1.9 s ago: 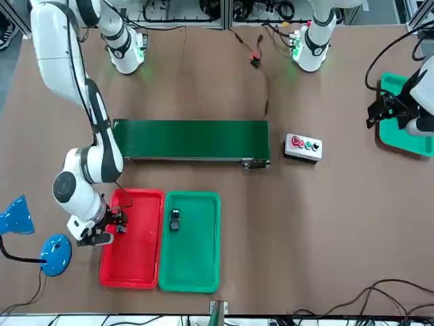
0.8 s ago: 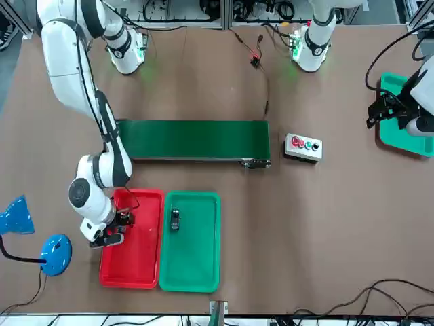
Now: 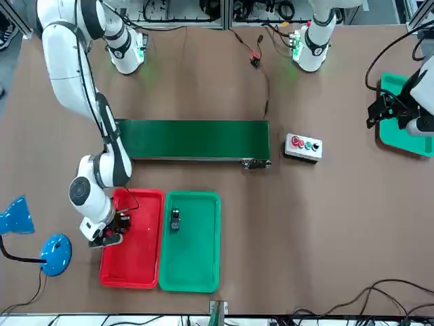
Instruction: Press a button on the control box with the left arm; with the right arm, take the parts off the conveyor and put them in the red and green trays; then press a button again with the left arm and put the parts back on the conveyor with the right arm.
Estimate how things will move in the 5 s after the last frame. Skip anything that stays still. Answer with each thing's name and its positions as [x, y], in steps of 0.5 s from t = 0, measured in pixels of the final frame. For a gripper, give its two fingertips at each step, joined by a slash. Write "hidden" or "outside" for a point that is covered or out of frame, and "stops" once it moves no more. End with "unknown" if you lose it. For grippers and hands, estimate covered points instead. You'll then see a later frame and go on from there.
red-capped push button: [122, 222] [122, 222] [122, 220] [123, 212] [122, 182] [119, 142] [123, 137] [128, 139] [130, 140] stops
left gripper: [129, 222]/[119, 221] [128, 221]/[118, 221] [128, 219]/[118, 218] [129, 210]/[118, 209] [128, 179]/[117, 178] [124, 139]/[113, 138] [129, 134]/[118, 134] [133, 137]/[123, 136] [136, 138]/[126, 137] [137, 138]/[127, 138] [141, 139]/[125, 137]

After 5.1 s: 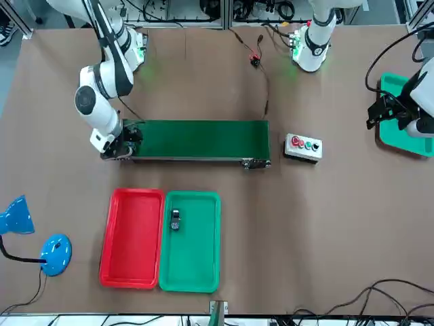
left gripper: [142, 139]/[124, 137] [162, 170]/[146, 168] [180, 198]/[164, 194] [184, 209]/[168, 205] [186, 215]/[170, 212] [189, 219]/[171, 216] [189, 220]/[172, 217] [190, 219]/[172, 216] [186, 219]/[173, 216] stops

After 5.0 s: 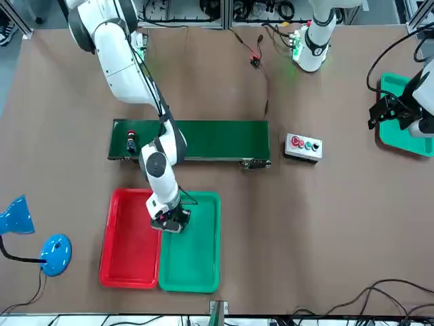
left gripper: [185, 219]/[173, 216] [185, 218]/[173, 215] [192, 195]/[179, 192] [206, 169]/[193, 167] [220, 144]/[208, 141] [226, 136]/[214, 133] [226, 139]/[214, 137] [204, 150]/[194, 146] [168, 167]/[160, 160] [131, 185]/[126, 174] [89, 174]/[86, 160]

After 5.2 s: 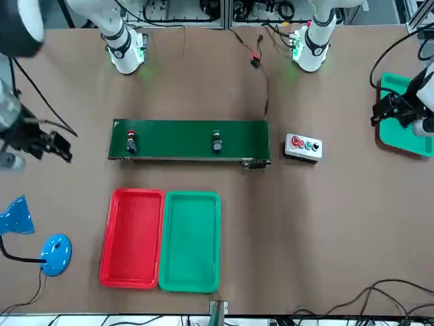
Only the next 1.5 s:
left gripper: [71, 162]/[68, 147] [64, 151]/[61, 136] [58, 140]/[55, 125] [53, 132]/[50, 117]

